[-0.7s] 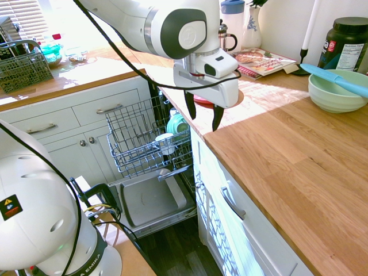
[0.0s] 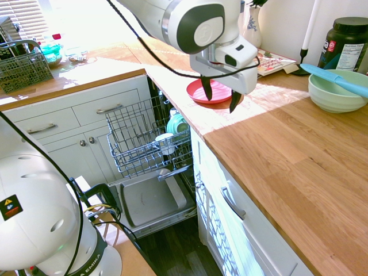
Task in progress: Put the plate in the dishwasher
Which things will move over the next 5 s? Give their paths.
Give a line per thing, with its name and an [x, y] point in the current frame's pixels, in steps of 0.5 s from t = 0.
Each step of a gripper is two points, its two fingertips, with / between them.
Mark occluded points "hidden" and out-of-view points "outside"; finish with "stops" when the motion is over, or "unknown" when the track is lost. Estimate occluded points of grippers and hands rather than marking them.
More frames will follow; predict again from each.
red plate: [212, 90] [212, 90] [211, 90] [209, 90] [207, 89] [209, 89] [198, 84] [162, 80] [141, 100] [134, 111] [130, 119]
robot gripper: [209, 101]/[231, 113] [211, 95]/[231, 106] [212, 90]/[232, 100] [214, 94]/[227, 100] [216, 96]/[224, 101] [226, 90]/[229, 93] [216, 73]/[218, 75] [171, 61]/[174, 62] [143, 81]/[147, 81] [133, 92]/[136, 93] [126, 100]/[129, 100]

